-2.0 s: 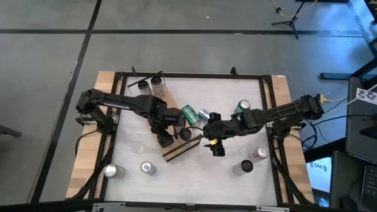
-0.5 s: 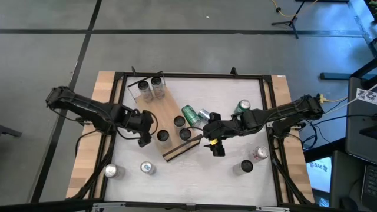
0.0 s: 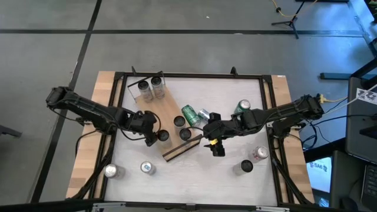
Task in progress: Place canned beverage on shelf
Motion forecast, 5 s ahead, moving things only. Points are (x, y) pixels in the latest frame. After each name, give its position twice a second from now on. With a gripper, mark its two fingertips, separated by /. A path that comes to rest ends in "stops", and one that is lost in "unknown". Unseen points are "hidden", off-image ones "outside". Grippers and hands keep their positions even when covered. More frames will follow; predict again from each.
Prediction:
clear bottle with black cap: (164, 139) (168, 140) (171, 141) stops
robot's left gripper: (152, 125)/(159, 136) (158, 128)/(164, 138) (161, 130)/(166, 141) (163, 124)/(169, 134) (159, 125)/(165, 135) (157, 128)/(162, 138) stops
robot's right gripper: (204, 146)/(203, 131) (204, 146)/(203, 131) (204, 146)/(203, 131) (204, 146)/(203, 131) (201, 146)/(200, 131) (192, 148)/(188, 132) (184, 145)/(179, 129) (175, 149)/(169, 134) (173, 145)/(169, 130) stops

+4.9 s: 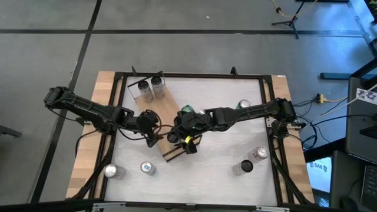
robot's left gripper: (159, 127)/(163, 138) (161, 133)/(163, 144) (167, 121)/(168, 135) (171, 129)/(173, 144) (172, 130)/(174, 145) (173, 132)/(175, 147) (173, 132)/(175, 147) (173, 133)/(175, 144) (173, 136)/(174, 147) stops
robot's right gripper: (174, 145)/(172, 131) (178, 144)/(175, 129) (191, 141)/(188, 127) stops

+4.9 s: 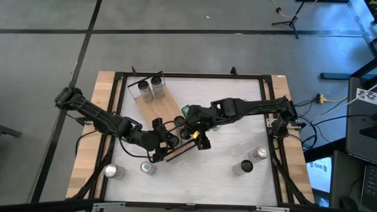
robot's left gripper: (173, 136)/(173, 148) (173, 140)/(173, 152) (173, 139)/(173, 151) (172, 137)/(172, 152) (167, 131)/(165, 147) (163, 124)/(162, 140) stops
robot's right gripper: (190, 141)/(187, 126) (190, 141)/(187, 126) (190, 141)/(187, 126) (192, 141)/(189, 126) (205, 143)/(203, 128) (219, 157)/(216, 141) (238, 164)/(237, 147) (248, 171)/(246, 154) (249, 173)/(245, 158) (247, 175)/(244, 160) (245, 173)/(242, 159)

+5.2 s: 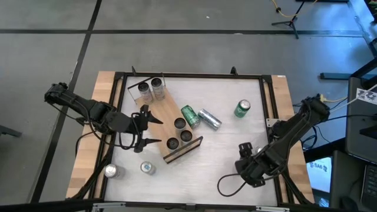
clear bottle with black cap: (243, 168) hidden hidden hidden (210, 156) (197, 153) (192, 149) stops
robot's left gripper: (164, 124)/(162, 140) (164, 124)/(162, 140) (164, 124)/(163, 140) (170, 125)/(169, 142) (184, 134)/(183, 151) (190, 137)/(189, 152) (192, 141)/(190, 155) (192, 141)/(191, 155) (192, 143)/(191, 154) (192, 144)/(191, 154) (194, 148)/(192, 159)
robot's right gripper: (245, 174)/(241, 159) (246, 175)/(241, 161) (243, 174)/(239, 163) (228, 170)/(226, 159) (213, 159)/(213, 149) (201, 156)/(201, 145) (197, 154)/(196, 143) (193, 149)/(193, 138) (192, 151)/(192, 140) (192, 153)/(192, 142) (195, 157)/(194, 146)

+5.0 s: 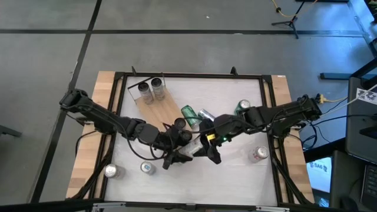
clear bottle with black cap: (191, 148) (194, 154) (196, 157) (195, 158) (195, 158) (194, 159) (193, 157) (193, 157) (193, 158) (185, 145) (160, 122)
robot's left gripper: (194, 148)/(192, 159) (199, 150)/(197, 161) (201, 154)/(199, 163) (201, 153)/(199, 163) (202, 157)/(198, 167) (202, 157)/(198, 167) (201, 158)/(198, 166) (201, 158)/(198, 166) (201, 158)/(198, 167) (195, 147)/(191, 157) (165, 116)/(165, 127)
robot's right gripper: (195, 157)/(194, 146) (199, 160)/(199, 150) (200, 161)/(200, 150) (200, 160)/(200, 150) (198, 162)/(197, 151) (197, 160)/(196, 150) (196, 161)/(195, 149) (196, 160)/(195, 148) (196, 165)/(194, 150) (207, 151)/(202, 132) (214, 129)/(214, 109)

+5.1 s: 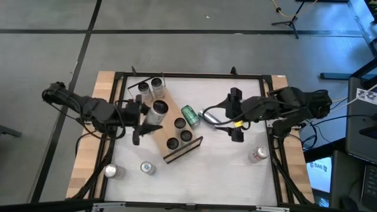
clear bottle with black cap: (155, 117) (154, 122) (154, 125) (156, 127) (158, 129) (160, 130) (161, 131) stops
robot's left gripper: (162, 114)/(162, 125) (161, 122)/(162, 131) (159, 121)/(159, 130) (162, 123)/(163, 132) (165, 125)/(166, 134) (167, 126)/(168, 135) stops
robot's right gripper: (215, 127)/(216, 107) (208, 124)/(209, 107) (188, 121)/(190, 104) (187, 121)/(189, 104) (185, 119)/(188, 102) (175, 123)/(176, 107) (169, 128)/(167, 112) (164, 130)/(162, 114) (163, 133)/(161, 117) stops

